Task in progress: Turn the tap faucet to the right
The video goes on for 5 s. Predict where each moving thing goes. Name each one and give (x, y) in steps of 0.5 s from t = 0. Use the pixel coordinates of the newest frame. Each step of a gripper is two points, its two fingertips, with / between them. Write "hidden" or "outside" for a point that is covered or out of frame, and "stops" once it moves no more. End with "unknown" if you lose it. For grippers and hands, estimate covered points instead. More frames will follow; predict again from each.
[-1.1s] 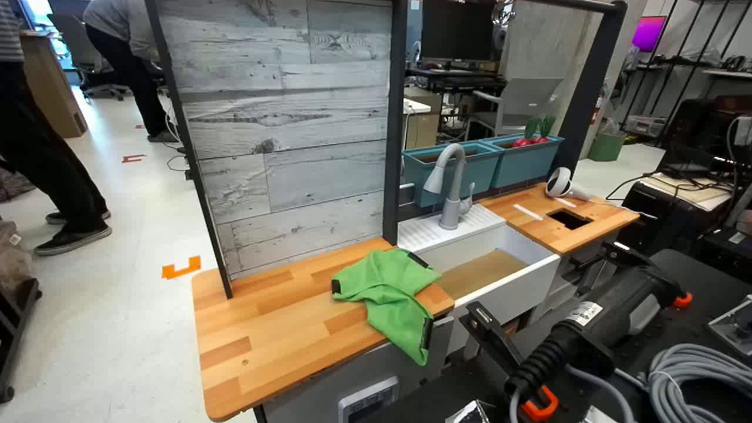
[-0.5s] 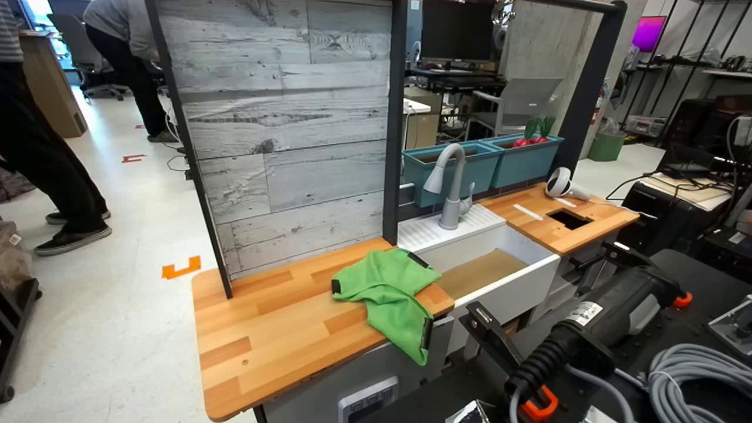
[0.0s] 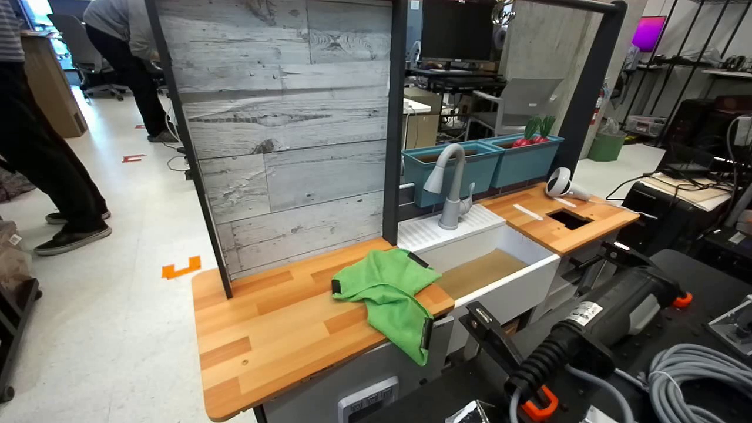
gripper: outside outside outside outside outside outside (504, 74)/(450, 63) (492, 128)/(447, 115) (474, 149)/(435, 135) (468, 161)/(430, 148) (446, 166)/(428, 161)

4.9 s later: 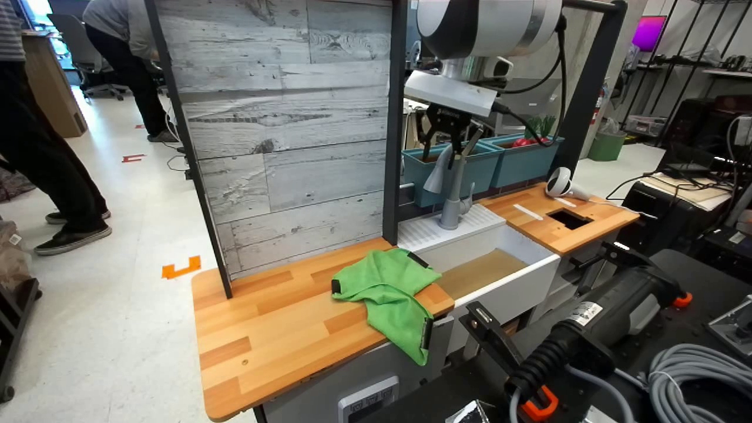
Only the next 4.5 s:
gray toy faucet: (448, 184) (448, 184) (448, 184) (450, 185) (454, 187) (460, 188) stops
gripper: (451, 167)/(426, 160) (445, 166)/(436, 163) (460, 161)/(436, 154) (456, 157)/(445, 154) (462, 160)/(451, 158) (478, 159)/(467, 159) (484, 158)/(475, 160) (488, 158)/(481, 160) (516, 153)/(499, 161) (518, 145)/(489, 158)

